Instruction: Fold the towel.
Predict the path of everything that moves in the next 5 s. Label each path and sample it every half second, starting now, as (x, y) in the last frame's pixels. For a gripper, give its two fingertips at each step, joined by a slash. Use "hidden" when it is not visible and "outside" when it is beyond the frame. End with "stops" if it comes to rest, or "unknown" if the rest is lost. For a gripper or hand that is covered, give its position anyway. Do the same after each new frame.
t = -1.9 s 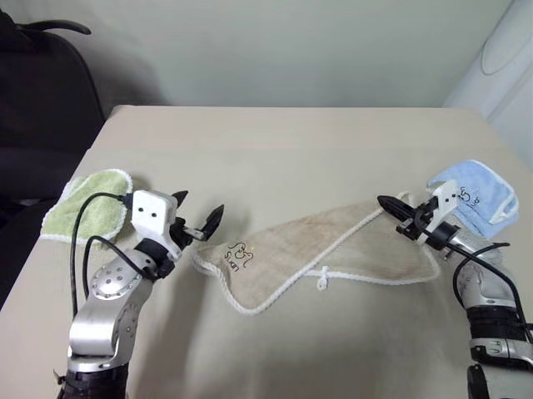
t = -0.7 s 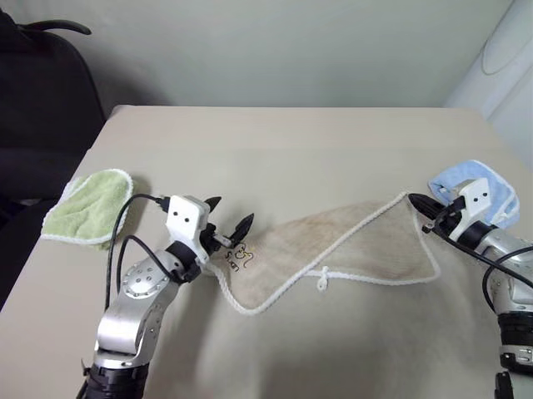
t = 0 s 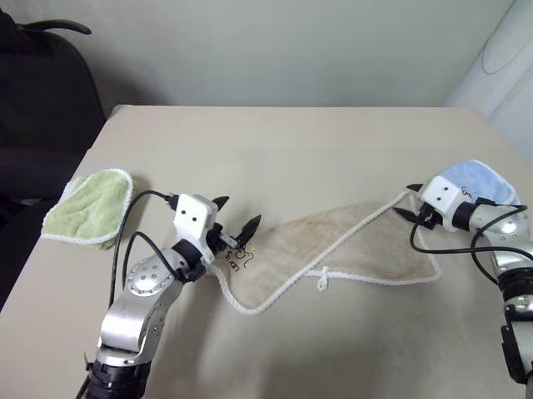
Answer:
beige towel with white trim: (325, 249) (325, 249) (325, 249) (325, 249) (325, 249) (328, 245) (333, 240) (336, 158) (340, 198) (329, 233) (314, 228)
left gripper: (229, 196)/(261, 214) (224, 196)/(257, 213) (220, 210)/(248, 236) (240, 258)/(248, 301) (257, 282)/(255, 328) (257, 262)/(256, 291) (253, 232)/(255, 239) (235, 97)/(238, 102) (237, 224)/(238, 229) (244, 285)/(246, 290) (222, 248)/(226, 252)
right gripper: (392, 207)/(406, 186) (394, 204)/(400, 180) (397, 202)/(399, 187) (399, 197)/(398, 191) (401, 199)/(401, 195) (408, 193)/(408, 189) (417, 184)/(417, 179) (453, 133)/(455, 129) (445, 206)/(448, 202) (442, 240)/(444, 236) (419, 200)/(421, 196)

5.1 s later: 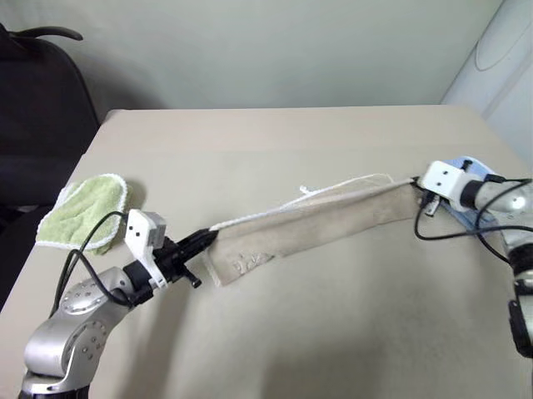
beige towel with white trim: (310, 223) (306, 220) (306, 220) (306, 220) (306, 220) (298, 221) (298, 221) (299, 222) stops
left gripper: (214, 229)/(217, 233) (213, 232)/(217, 234) (204, 233)/(230, 249) (211, 225)/(237, 249) (232, 233)/(255, 264) (227, 253)/(245, 287) (224, 255)/(242, 289) (216, 231)/(238, 260) (205, 202)/(233, 223) (208, 196)/(238, 214) (212, 209)/(242, 224)
right gripper: (411, 182)/(413, 178) (381, 181)/(383, 177) (388, 185)/(406, 151) (401, 185)/(424, 180) (415, 192)/(425, 202) (390, 184)/(401, 202) (386, 190)/(396, 201) (375, 192)/(381, 198) (359, 195)/(363, 194) (330, 219)/(334, 214) (331, 230)/(341, 205)

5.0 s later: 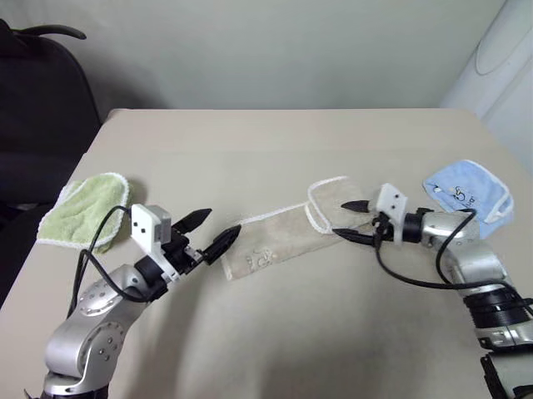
beige towel with white trim: (300, 226) (300, 226) (300, 226) (299, 226) (297, 225) (300, 221) (312, 213) (321, 211) stops
left gripper: (212, 209)/(242, 224) (197, 221)/(225, 224) (219, 268)/(234, 261) (229, 275)/(238, 260) (233, 270)/(233, 258) (251, 253)/(249, 246) (301, 221)/(302, 221) (331, 202)/(336, 207) (305, 178)/(319, 188) (287, 179)/(296, 187) (279, 177)/(284, 181)
right gripper: (331, 230)/(341, 205) (333, 214)/(336, 214) (323, 205)/(327, 207) (323, 194)/(326, 196) (327, 184)/(329, 186) (339, 175)/(341, 177) (363, 164)/(365, 167) (380, 162)/(382, 165) (371, 167)/(373, 170) (347, 180)/(349, 181) (345, 192)/(348, 191)

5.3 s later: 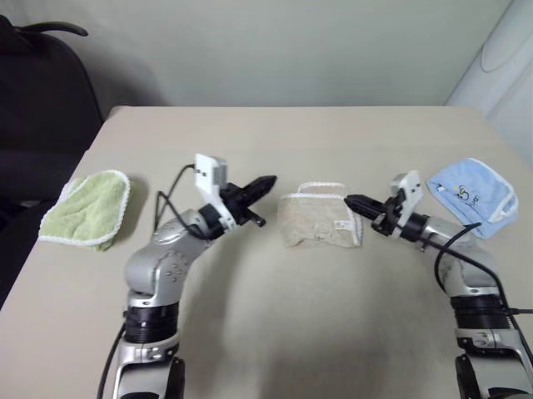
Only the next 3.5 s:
beige towel with white trim: (319, 215) (317, 216) (314, 216) (353, 206) (417, 190) (468, 180) (468, 178) (468, 175)
left gripper: (274, 176)/(277, 177) (252, 193)/(254, 195) (246, 208)/(249, 210) (249, 211)/(252, 212) (257, 210)/(258, 212) (262, 209)/(264, 211) (244, 199)/(247, 201) (227, 189)/(229, 190)
right gripper: (344, 199)/(347, 196) (340, 204)/(352, 199) (328, 213)/(346, 208) (365, 209)/(383, 206) (432, 194)/(446, 192) (481, 195)/(490, 192) (493, 175)/(501, 175) (506, 155)/(511, 158)

